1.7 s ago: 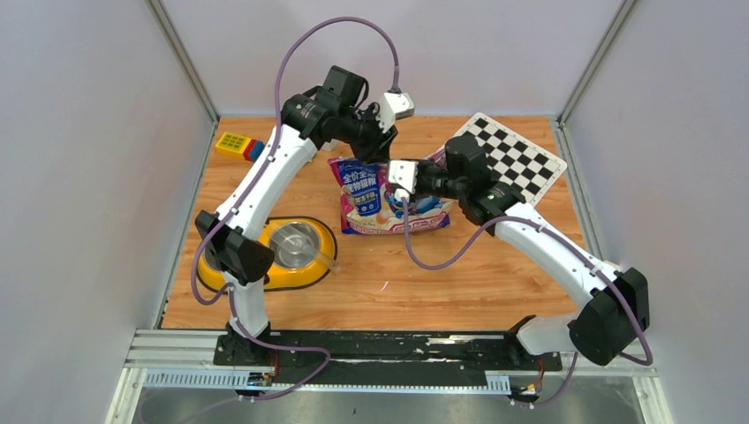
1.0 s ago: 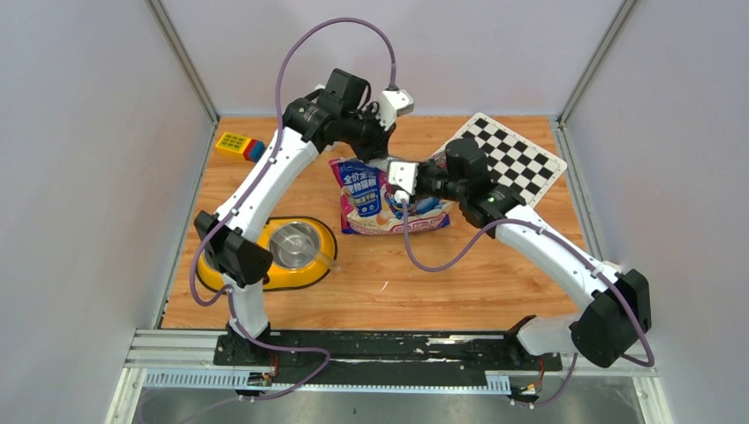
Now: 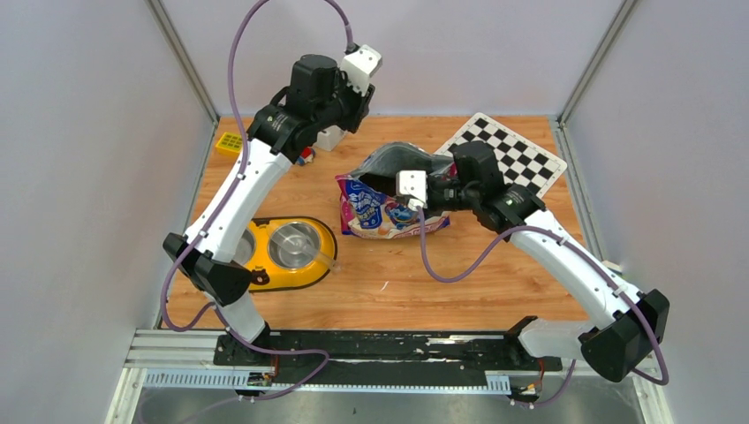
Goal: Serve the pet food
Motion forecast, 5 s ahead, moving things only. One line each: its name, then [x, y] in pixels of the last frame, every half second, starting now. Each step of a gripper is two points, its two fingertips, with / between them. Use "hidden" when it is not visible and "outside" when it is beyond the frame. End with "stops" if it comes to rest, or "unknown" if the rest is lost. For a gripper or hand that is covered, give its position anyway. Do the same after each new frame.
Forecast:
robot's left gripper: [360, 104]/[369, 111] [377, 128]/[393, 150] [376, 156]/[376, 156] [368, 135]/[368, 135] [361, 98]/[387, 123] [408, 117]/[425, 146] [416, 135]/[423, 150] [421, 139]/[421, 139] [418, 131]/[418, 132] [393, 107]/[414, 138] [377, 124]/[393, 153]
robot's right gripper: [395, 202]/[395, 201] [395, 201]/[395, 200] [396, 200]/[396, 199] [399, 202]/[399, 201] [402, 204]/[399, 166] [426, 183]/[419, 146] [430, 196]/[422, 170] [422, 182]/[422, 181] [423, 183]/[422, 181] [409, 204]/[399, 171] [401, 213]/[392, 184]

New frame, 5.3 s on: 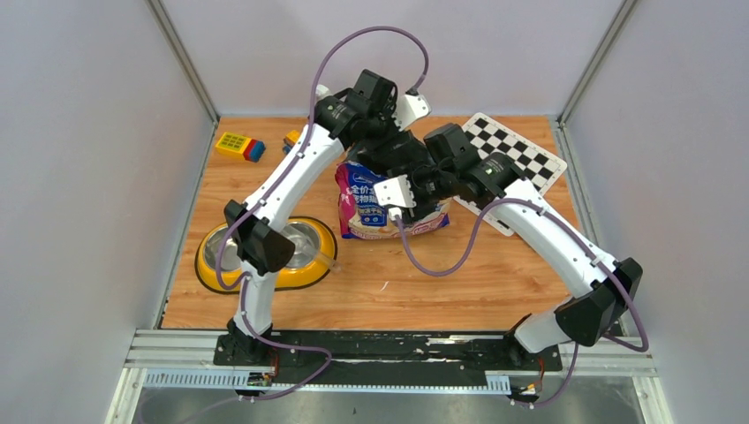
pink and blue pet food bag: [392, 189] [392, 187] [376, 156] [376, 164] [378, 179] [379, 169] [382, 137] [386, 131] [391, 131] [388, 128] [385, 128]
robot's left gripper: [375, 128]/[386, 150] [380, 132]/[380, 132] [368, 101]/[368, 101] [364, 96]/[364, 96] [364, 116]/[365, 117] [364, 105]/[364, 105] [363, 71]/[363, 71] [381, 72]/[381, 73] [385, 79]/[386, 80] [376, 85]/[376, 85] [363, 84]/[364, 85]
robot's right gripper: [401, 207]/[394, 184] [394, 186]/[394, 185] [375, 150]/[375, 149] [391, 160]/[391, 159] [402, 192]/[401, 190] [396, 156]/[396, 155] [401, 112]/[402, 111] [420, 132]/[420, 131] [405, 164]/[406, 163] [388, 175]/[388, 174] [376, 169]/[376, 167]

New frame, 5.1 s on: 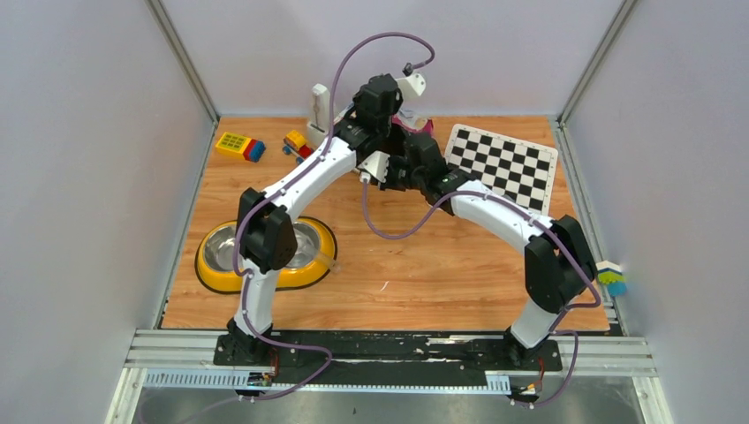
yellow double pet bowl: [266, 254] [266, 254] [266, 254] [266, 254] [266, 254] [266, 254] [266, 254] [266, 254] [266, 254] [304, 242] [307, 241]
clear plastic scoop: [302, 247] [302, 247] [302, 247] [302, 247] [302, 247] [309, 236] [321, 216] [333, 197] [358, 185] [367, 180] [369, 196]
robot's left gripper: [362, 86]/[363, 87] [356, 84]/[363, 92] [348, 75]/[367, 94] [324, 55]/[354, 78] [183, 145]/[224, 151] [177, 210]/[214, 213] [197, 226]/[231, 233] [229, 229]/[260, 236] [250, 232]/[277, 236] [294, 233]/[316, 241] [226, 186]/[258, 191]
robot's right gripper: [376, 177]/[377, 170] [382, 198]/[388, 160] [395, 211]/[397, 164] [379, 235]/[377, 195] [329, 260]/[331, 229] [312, 262]/[316, 242] [320, 251]/[322, 243] [361, 209]/[363, 199] [386, 203]/[389, 193] [394, 198]/[397, 189] [394, 213]/[396, 203]

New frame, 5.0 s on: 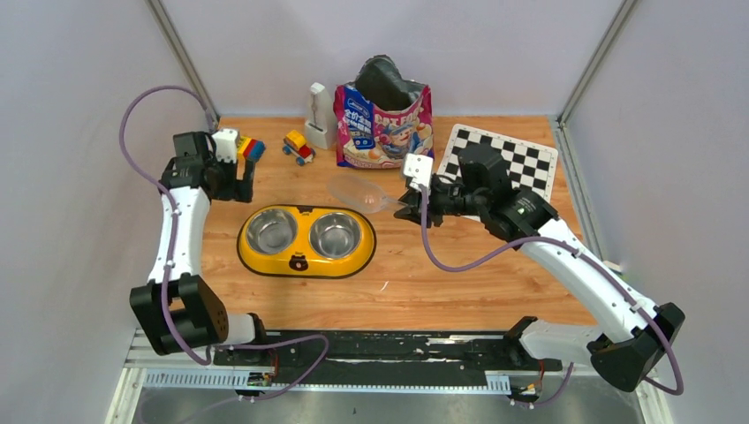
yellow double pet bowl: [307, 241] [309, 241] [311, 240] [329, 243] [356, 248] [383, 260] [387, 262] stops
clear plastic scoop: [369, 197] [370, 196] [372, 196] [373, 202] [374, 214] [404, 182] [404, 211] [404, 242] [400, 228] [408, 220] [385, 235]
robot's left gripper: [220, 190]/[253, 194] [223, 227]/[252, 228] [241, 238]/[261, 239] [266, 237]/[284, 242] [291, 241]/[310, 251] [318, 245]/[335, 260] [326, 247]/[344, 264] [293, 216]/[315, 228] [285, 222]/[307, 232] [285, 219]/[307, 229] [283, 213]/[307, 224]
robot's right gripper: [394, 214]/[396, 204] [395, 219]/[396, 209] [397, 216]/[398, 206] [399, 214]/[401, 205] [398, 226]/[399, 219] [427, 201]/[431, 193] [432, 228]/[434, 219] [425, 253]/[425, 246] [428, 244]/[429, 236] [432, 235]/[434, 227] [402, 252]/[402, 244]

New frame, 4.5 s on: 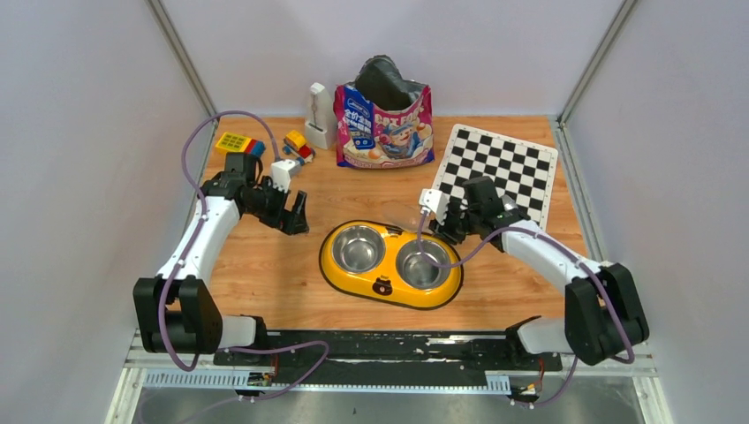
yellow double pet bowl: [391, 265] [391, 265] [391, 265] [391, 265] [398, 259] [405, 254] stops
clear plastic scoop: [408, 219] [383, 236] [366, 248] [366, 248] [374, 245] [382, 242] stops
robot's left gripper: [285, 219]/[307, 229] [283, 213]/[307, 223] [282, 213]/[307, 224] [282, 212]/[306, 223] [281, 211]/[305, 222] [280, 211]/[305, 222] [280, 211]/[305, 222] [274, 94]/[306, 107] [324, 91]/[347, 104] [327, 97]/[343, 107] [312, 84]/[329, 103]
robot's right gripper: [432, 235]/[434, 227] [400, 254]/[401, 246] [389, 270]/[392, 238] [419, 251]/[428, 216] [436, 261]/[448, 230] [448, 242]/[466, 216] [454, 212]/[471, 182] [436, 168]/[456, 135] [426, 119]/[451, 91] [438, 136]/[465, 107] [443, 151]/[470, 123]

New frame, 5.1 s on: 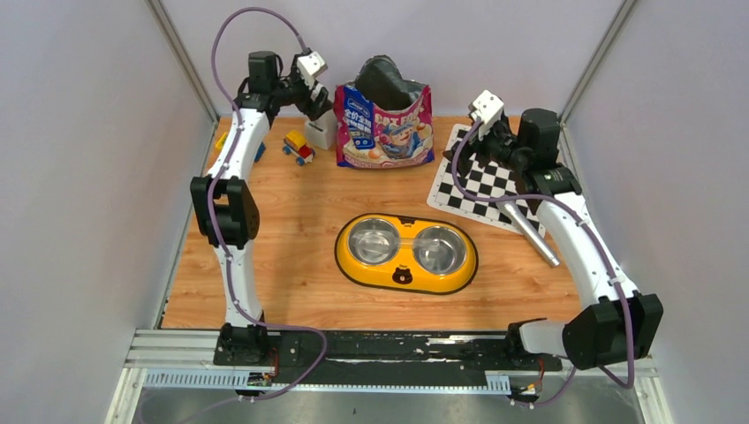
pink and blue pet food bag: [384, 117] [384, 117] [382, 123] [361, 139] [323, 155] [282, 170] [279, 174] stops
clear plastic scoop: [383, 241] [383, 241] [383, 241] [383, 241] [383, 241] [383, 241] [383, 240] [383, 239] [384, 212] [385, 198] [386, 184]
robot's left gripper: [319, 84]/[334, 105] [343, 104]/[346, 109] [337, 111]/[337, 111] [315, 140]/[315, 140] [269, 160]/[269, 160] [229, 174]/[229, 174] [205, 157]/[240, 170] [219, 158]/[253, 174] [279, 143]/[303, 167] [339, 139]/[353, 154] [352, 152]/[363, 161]
robot's right gripper: [444, 152]/[470, 124] [448, 156]/[475, 130] [448, 158]/[475, 132] [445, 165]/[470, 138] [436, 175]/[458, 145] [419, 230]/[423, 194] [416, 254]/[416, 222] [420, 241]/[420, 235] [421, 220]/[422, 211] [423, 205]/[425, 195] [424, 195]/[428, 186]

